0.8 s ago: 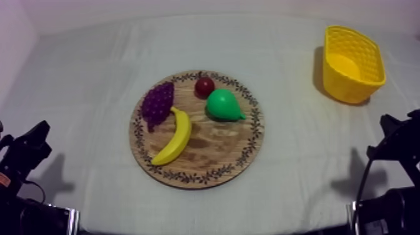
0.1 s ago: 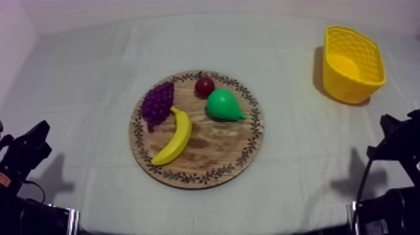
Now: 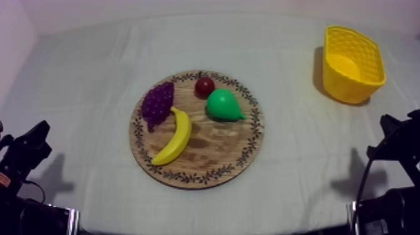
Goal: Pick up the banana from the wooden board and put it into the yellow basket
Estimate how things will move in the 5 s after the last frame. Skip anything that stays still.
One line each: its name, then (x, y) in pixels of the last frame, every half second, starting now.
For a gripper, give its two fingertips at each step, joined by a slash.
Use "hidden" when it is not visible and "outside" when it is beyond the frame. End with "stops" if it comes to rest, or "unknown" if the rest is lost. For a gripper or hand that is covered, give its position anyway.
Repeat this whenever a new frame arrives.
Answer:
robot's right gripper: (384, 118)/(384, 118) (384, 118)/(384, 118) (384, 118)/(384, 118) (382, 119)/(382, 118) (391, 89)/(391, 88) (382, 21)/(383, 21) (293, 36)/(294, 36) (240, 71)/(241, 71) (204, 97)/(220, 93) (177, 113)/(222, 103) (169, 122)/(212, 111)

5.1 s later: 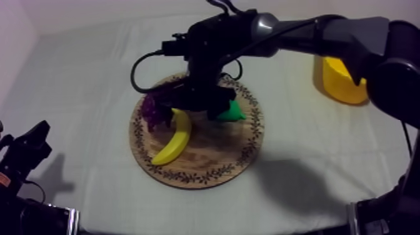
yellow banana: (177, 139) (186, 137) (194, 136) (203, 135) (264, 98) (324, 60) (359, 49) (357, 68) (355, 74) stops
robot's right gripper: (168, 125)/(210, 114) (167, 136)/(207, 124) (181, 135)/(196, 129) (198, 118)/(213, 113) (262, 40)/(277, 40) (340, 26)/(352, 30) (361, 34)/(373, 40) (368, 33)/(395, 46) (401, 40)/outside (399, 81)/(403, 82) (381, 121)/(382, 121)

